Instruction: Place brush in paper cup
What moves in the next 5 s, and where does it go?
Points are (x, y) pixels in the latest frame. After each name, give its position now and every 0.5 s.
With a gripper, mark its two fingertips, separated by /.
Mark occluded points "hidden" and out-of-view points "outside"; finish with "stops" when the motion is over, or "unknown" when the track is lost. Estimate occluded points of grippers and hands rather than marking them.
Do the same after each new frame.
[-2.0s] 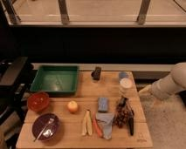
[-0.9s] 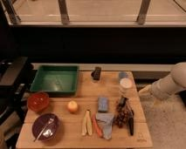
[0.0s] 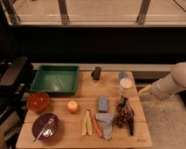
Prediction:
robot's right gripper: (153, 107)/(138, 94) (152, 106)/(136, 94) (148, 109)/(133, 98) (145, 111)/(132, 100) (145, 111)/(131, 101) (144, 114)/(131, 104) (143, 118)/(129, 107) (140, 120)/(126, 109) (141, 119)/(127, 109) (140, 118)/(128, 107) (140, 118)/(127, 107)

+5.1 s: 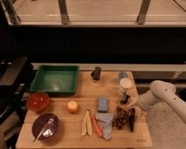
dish brush with black handle: (130, 112) (131, 110) (131, 110) (134, 108) (140, 106) (144, 103) (145, 99) (140, 96) (134, 93) (130, 92) (127, 92)
robot's right gripper: (140, 118)/(127, 107) (136, 116)/(129, 110) (131, 115)/(129, 113) (129, 114)/(127, 112) (138, 109)/(136, 107) (148, 110)/(146, 108) (149, 106)/(147, 104) (145, 102)/(143, 100) (138, 98)/(136, 97) (134, 96)/(131, 95) (131, 96)/(129, 95)

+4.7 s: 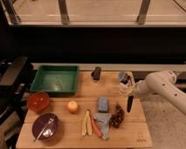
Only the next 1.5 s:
robot's right gripper: (133, 96)/(130, 95) (130, 96)/(128, 95) (133, 97)/(124, 93) (136, 96)/(123, 90)

